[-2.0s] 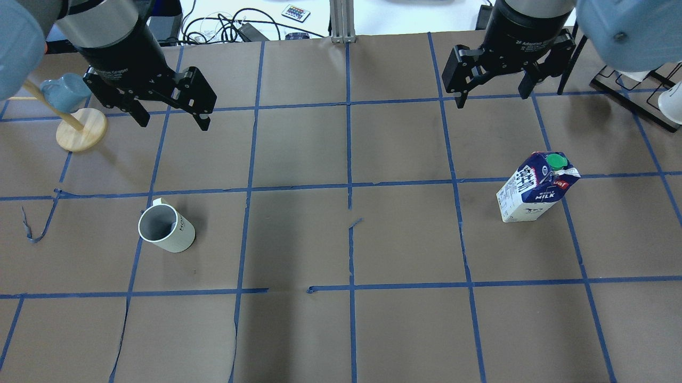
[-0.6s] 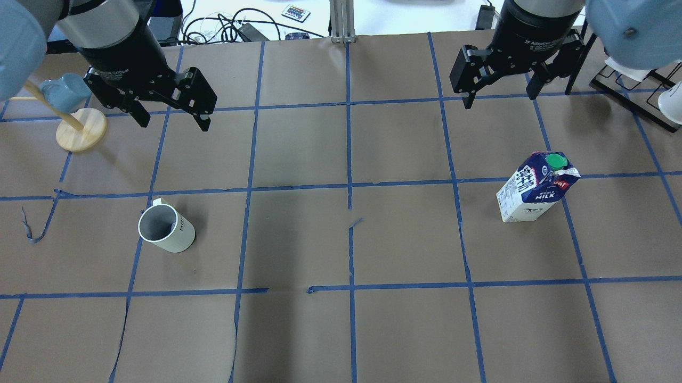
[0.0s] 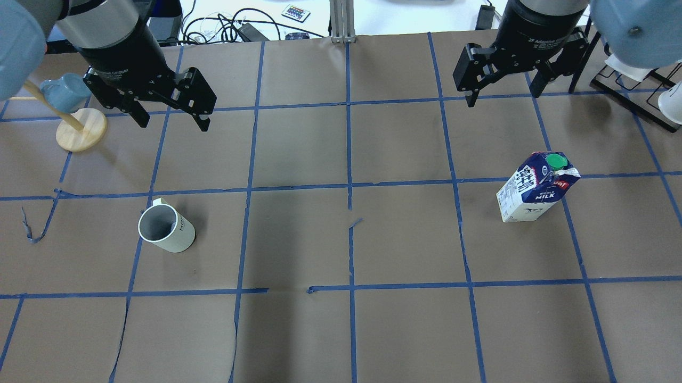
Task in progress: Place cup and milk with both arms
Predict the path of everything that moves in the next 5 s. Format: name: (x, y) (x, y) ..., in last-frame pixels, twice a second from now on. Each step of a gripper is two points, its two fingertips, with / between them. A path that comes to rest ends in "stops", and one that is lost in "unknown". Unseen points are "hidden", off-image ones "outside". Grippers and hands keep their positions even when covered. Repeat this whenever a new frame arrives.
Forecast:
white mug: (166, 228) (166, 228) (166, 228) (166, 228) (167, 225) (172, 209) (245, 205) (323, 247) (346, 257) stops
robot's left gripper: (149, 124)/(205, 127) (142, 133)/(197, 135) (153, 189)/(198, 190) (157, 218)/(199, 219) (175, 221)/(195, 221) (187, 202)/(188, 201) (261, 193)/(263, 193) (339, 235)/(341, 235) (364, 249)/(365, 249) (344, 235)/(375, 231) (276, 183)/(324, 184)
robot's right gripper: (472, 101)/(531, 93) (473, 100)/(533, 92) (476, 100)/(536, 91) (476, 100)/(536, 91) (476, 100)/(536, 91) (476, 101)/(536, 92) (476, 101)/(536, 92) (498, 100)/(557, 92) (504, 106)/(563, 98) (538, 118)/(592, 111) (538, 147)/(585, 137)

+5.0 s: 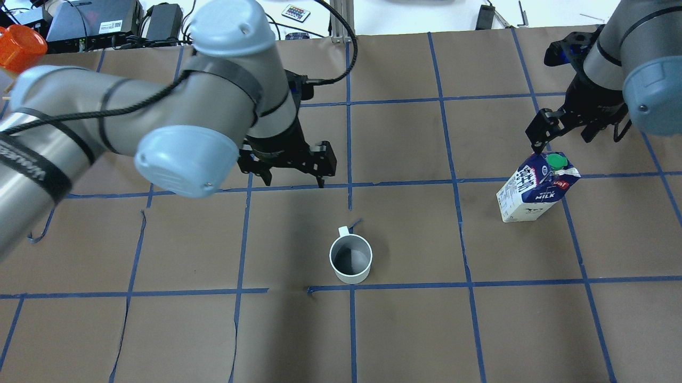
blue and white milk carton: (536, 187) (536, 187) (545, 181) (514, 180) (451, 204) (412, 229) (401, 236) (399, 239) (396, 243) stops
robot's left gripper: (270, 181)/(318, 182) (167, 130)/(221, 134) (141, 114)/(198, 114) stops
robot's right gripper: (537, 149)/(584, 138) (538, 177)/(579, 170) (546, 168)/(565, 165) (525, 156)/(539, 155) (445, 185)/(460, 185) (400, 220)/(414, 221) (395, 223)/(408, 223) (395, 228)/(408, 227) (390, 233)/(403, 233) (383, 235)/(406, 234) (379, 188)/(429, 184)

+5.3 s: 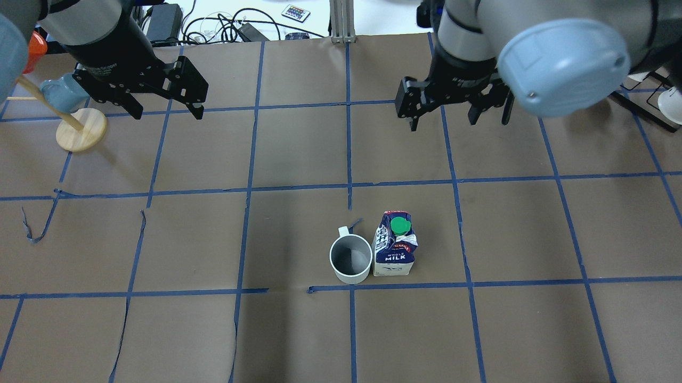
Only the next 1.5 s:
robot's right gripper: (416, 125)/(470, 120) (464, 86)/(519, 80) (441, 96)/(495, 87) (438, 99)/(491, 89)

